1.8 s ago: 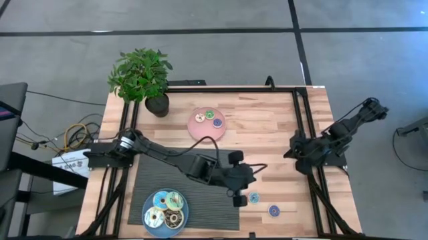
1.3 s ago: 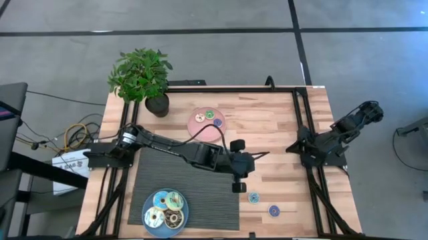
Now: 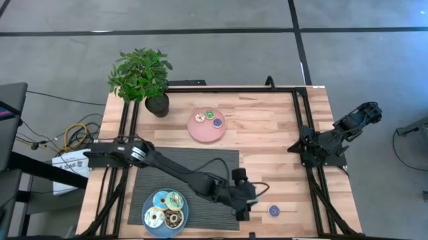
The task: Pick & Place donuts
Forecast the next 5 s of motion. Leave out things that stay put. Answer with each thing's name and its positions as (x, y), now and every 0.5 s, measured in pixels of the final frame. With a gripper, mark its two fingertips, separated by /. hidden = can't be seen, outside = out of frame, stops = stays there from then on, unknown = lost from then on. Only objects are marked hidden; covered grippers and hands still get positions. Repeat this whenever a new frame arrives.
small light blue donut: (253, 197) hidden (253, 197) (253, 197) (253, 197) (253, 197) (254, 194) (258, 175) (251, 159) (230, 148) (208, 137)
robot's left gripper: (257, 186)/(258, 200) (258, 191)/(258, 204) (255, 191)/(254, 207) (255, 189)/(253, 205) (253, 191)/(251, 205) (254, 192)/(253, 205) (254, 193)/(253, 204) (257, 182)/(258, 192) (249, 149)/(256, 155) (201, 137)/(209, 141) (201, 134)/(208, 138)

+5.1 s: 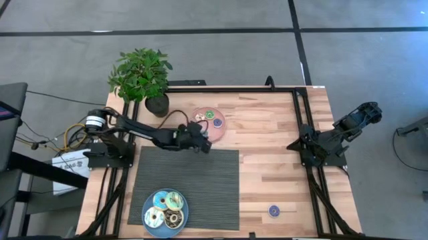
robot's left gripper: (202, 133)/(209, 137) (197, 131)/(203, 135) (197, 127)/(204, 132) (200, 131)/(208, 135) (201, 116)/(209, 124) (209, 124)/(215, 131) (220, 146)/(220, 146) (222, 162)/(222, 162) (205, 170)/(205, 170) (183, 162)/(183, 162) (179, 160)/(179, 160)
robot's right gripper: (287, 148)/(287, 148) (287, 148)/(287, 148) (287, 148)/(287, 148) (287, 148)/(287, 148) (287, 148)/(287, 148) (285, 142)/(285, 142) (285, 143)/(285, 143) (274, 150)/(274, 150) (267, 167)/(267, 167) (274, 195)/(275, 194) (274, 207)/(280, 204)

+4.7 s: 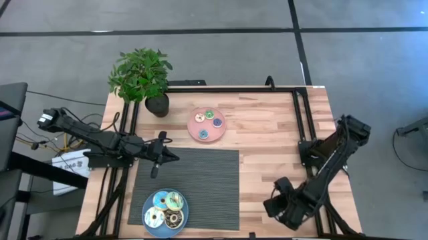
robot's left gripper: (180, 159)/(180, 159) (179, 159)/(179, 159) (180, 157)/(180, 157) (180, 157)/(180, 157) (180, 157)/(180, 157) (180, 157)/(180, 157) (180, 154)/(180, 154) (180, 146)/(180, 146) stops
robot's right gripper: (275, 203)/(278, 202) (272, 208)/(282, 204) (268, 215)/(280, 211) (268, 215)/(279, 211) (270, 214)/(277, 211) (261, 194)/(269, 191) (227, 137)/(233, 132) (210, 116)/(214, 111) (204, 128)/(207, 121) (204, 128)/(208, 120) (206, 123)/(210, 115)

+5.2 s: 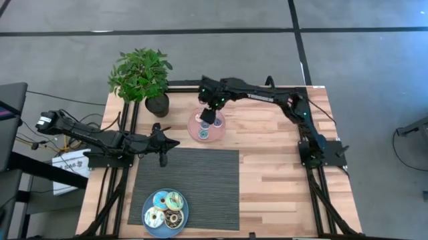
robot's left gripper: (180, 143)/(180, 143) (179, 143)/(179, 143) (178, 141)/(178, 141) (177, 131)/(177, 131) (163, 129)/(163, 129) (167, 138)/(167, 138) stops
robot's right gripper: (206, 115)/(210, 108) (213, 115)/(217, 106) (230, 138)/(232, 133) (245, 159)/(245, 159) (242, 149)/(242, 149) (240, 144)/(240, 144) (236, 141)/(236, 141) (246, 147)/(246, 147) (257, 148)/(257, 148) (264, 145)/(264, 145) (267, 140)/(267, 140)

